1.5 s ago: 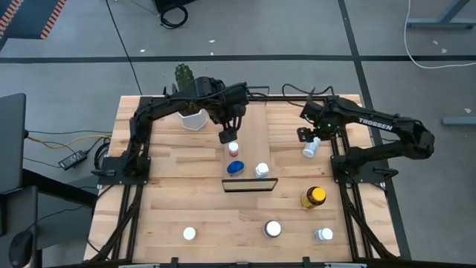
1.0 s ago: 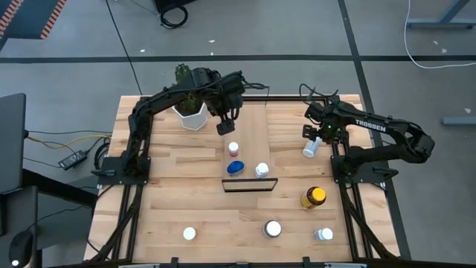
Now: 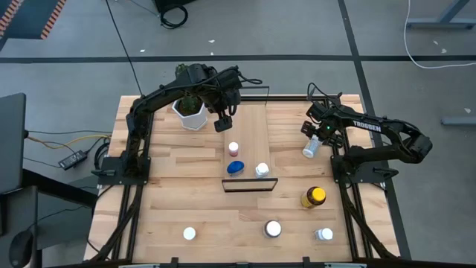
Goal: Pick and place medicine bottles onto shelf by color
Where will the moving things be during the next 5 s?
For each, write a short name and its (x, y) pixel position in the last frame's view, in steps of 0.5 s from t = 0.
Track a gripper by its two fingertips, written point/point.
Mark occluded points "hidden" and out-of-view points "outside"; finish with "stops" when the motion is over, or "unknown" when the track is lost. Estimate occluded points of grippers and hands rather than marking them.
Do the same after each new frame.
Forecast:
white medicine bottle: (312, 147) (309, 143) (307, 140) (305, 137) hidden (303, 124) (304, 130) (300, 138) (292, 143) (285, 151) (283, 152)
robot's left gripper: (224, 109)/(228, 125) (223, 109)/(228, 125) (223, 109)/(228, 125) (223, 109)/(228, 125) (223, 111)/(230, 126) (225, 117)/(232, 133) (237, 112)/(245, 129) (240, 107)/(247, 124) (237, 110)/(244, 127) (234, 114)/(240, 131) (231, 115)/(237, 133)
robot's right gripper: (311, 139)/(323, 144) (311, 137)/(322, 143) (312, 138)/(320, 142) (302, 126)/(311, 128) (291, 101)/(301, 98) (294, 116)/(304, 114) (300, 126)/(309, 124) (300, 134)/(308, 131) (290, 138)/(301, 134) (285, 137)/(297, 135) (287, 143)/(297, 149)

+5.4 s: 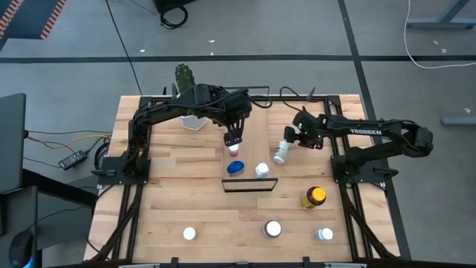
white medicine bottle: (282, 152) (281, 151) (283, 153) (290, 153) (294, 153) (296, 139) (297, 116) (298, 130) (298, 135) (290, 126) (277, 112)
robot's left gripper: (233, 115)/(238, 133) (234, 114)/(239, 132) (232, 115)/(238, 133) (230, 116)/(237, 133) (230, 116)/(238, 132) (229, 116)/(238, 132) (237, 111)/(246, 128) (245, 121)/(252, 137) (242, 126)/(250, 140) (241, 126)/(249, 141) (237, 127)/(245, 142)
robot's right gripper: (287, 141)/(298, 145) (285, 139)/(296, 143) (276, 147)/(287, 148) (281, 148)/(293, 147) (286, 146)/(294, 144) (283, 125)/(291, 122) (290, 111)/(300, 108) (293, 126)/(301, 122) (292, 131)/(301, 127) (289, 130)/(301, 125) (281, 118)/(294, 113)

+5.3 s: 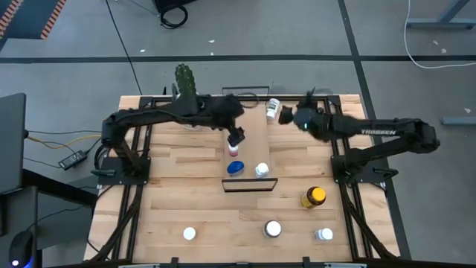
robot's left gripper: (234, 115)/(243, 131) (232, 115)/(240, 131) (224, 115)/(232, 131) (222, 112)/(232, 125) (222, 113)/(232, 126) (219, 114)/(230, 128) stops
robot's right gripper: (284, 106)/(297, 105) (273, 109)/(284, 112) (271, 113)/(282, 115) (269, 114)/(280, 116) (271, 111)/(282, 112) (271, 112)/(281, 112) (271, 113)/(281, 113) (276, 120)/(281, 120) (272, 110)/(283, 110) (270, 114)/(282, 113) (275, 116)/(283, 115)

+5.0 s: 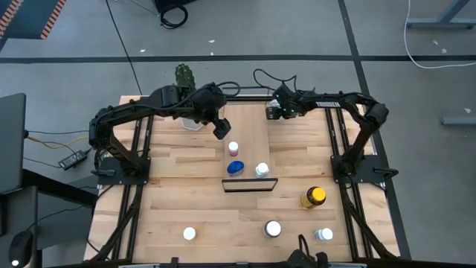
white medicine bottle: (274, 108) (283, 110) (275, 118) (271, 124) (270, 127) (266, 122) (263, 117) (262, 115) (262, 115) (262, 115) (264, 121)
robot's left gripper: (218, 112)/(229, 125) (234, 91)/(237, 111) (261, 99)/(258, 119) (268, 113)/(261, 131) (269, 116)/(263, 130) (264, 114)/(262, 126) (259, 112)/(261, 123) (258, 111)/(261, 122) (258, 111)/(262, 122) (258, 111)/(262, 122) (255, 109)/(259, 126)
robot's right gripper: (275, 116)/(283, 115) (280, 117)/(286, 119) (275, 123)/(279, 127) (269, 127)/(272, 131) (268, 130)/(271, 134) (266, 124)/(270, 128) (270, 111)/(274, 113) (268, 113)/(273, 109) stops

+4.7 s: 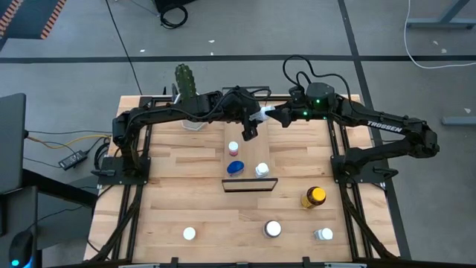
white medicine bottle: (262, 115) (266, 125) (265, 133) (262, 139) (259, 144) (258, 147) stops
robot's left gripper: (258, 111)/(262, 123) (248, 109)/(253, 128) (222, 92)/(231, 107) (206, 86)/(217, 100) (202, 87)/(214, 100) (201, 90)/(213, 103) (201, 91)/(213, 105) (198, 95)/(209, 108) (192, 121)/(198, 136) (185, 148)/(192, 164) (180, 193)/(193, 204)
robot's right gripper: (265, 112)/(269, 109) (267, 116)/(271, 112) (263, 136)/(267, 129) (261, 144)/(265, 135) (256, 146)/(260, 138) (258, 151)/(262, 142) (255, 150)/(260, 142) (255, 151)/(262, 142) (255, 145)/(264, 136) (260, 157)/(268, 146) (278, 191)/(283, 175)

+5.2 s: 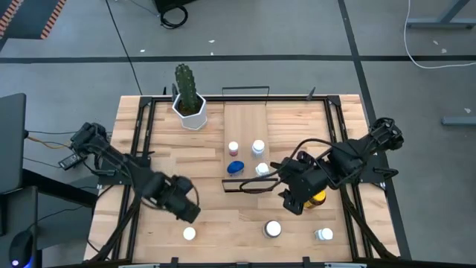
robot's left gripper: (176, 205)/(190, 214) (183, 224)/(199, 231) (184, 228)/(199, 235) (181, 231)/(196, 239) (182, 231)/(195, 238) (185, 231)/(194, 236) (191, 221)/(200, 227) (191, 176)/(198, 185) (202, 125)/(208, 133) (220, 114)/(225, 123) (226, 125)/(230, 135)
robot's right gripper: (280, 195)/(285, 179) (280, 195)/(286, 179) (280, 197)/(286, 180) (281, 196)/(286, 180) (280, 196)/(286, 179) (280, 196)/(286, 179) (282, 195)/(287, 178) (282, 181)/(289, 165) (277, 156)/(288, 144) (284, 128)/(297, 120) (285, 128)/(298, 120)

